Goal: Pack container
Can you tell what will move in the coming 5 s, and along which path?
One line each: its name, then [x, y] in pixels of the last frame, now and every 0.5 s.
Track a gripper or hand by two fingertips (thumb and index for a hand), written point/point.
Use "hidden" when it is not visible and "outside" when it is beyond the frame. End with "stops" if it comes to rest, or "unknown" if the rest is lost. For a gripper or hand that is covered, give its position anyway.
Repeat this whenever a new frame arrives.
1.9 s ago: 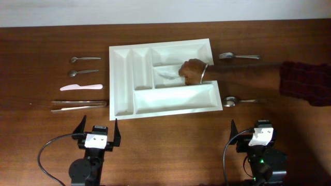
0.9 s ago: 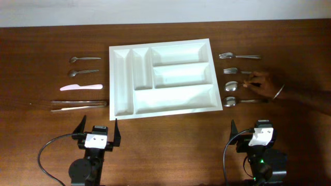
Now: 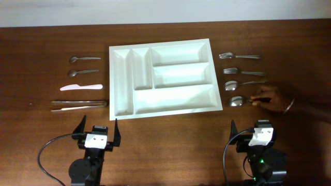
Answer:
human hand: [253, 103]/[251, 98] [250, 87]/[248, 82] [248, 80]/[248, 74] [247, 63]/[246, 57] [271, 79]/[270, 71] [295, 95]/[294, 84] outside outside outside outside outside

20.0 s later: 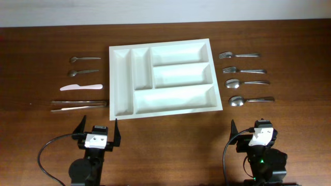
robot's right gripper: [233, 121]/[260, 120] [233, 121]/[260, 120] [233, 121]/[260, 120] [233, 121]/[260, 120] [233, 121]/[260, 120] [234, 117]/[259, 118] [238, 114]/[264, 113] [237, 114]/[263, 115] [244, 116]/[271, 122] [252, 93]/[278, 105] [246, 77]/[265, 94]

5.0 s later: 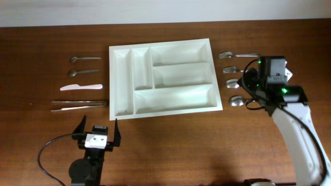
large steel spoon: [249, 100] [249, 100] [249, 100] [249, 100] [249, 100] [249, 100] [249, 100] [250, 101] [251, 102] [253, 101] [259, 92]
robot's right gripper: [246, 79]/[264, 96] [251, 91]/[263, 112] [245, 93]/[250, 113] [253, 89]/[255, 110] [249, 90]/[252, 110] [245, 91]/[247, 108] [244, 92]/[245, 110] [250, 98]/[251, 108] [253, 103]/[253, 103] [252, 103]/[252, 103] [257, 88]/[257, 88]

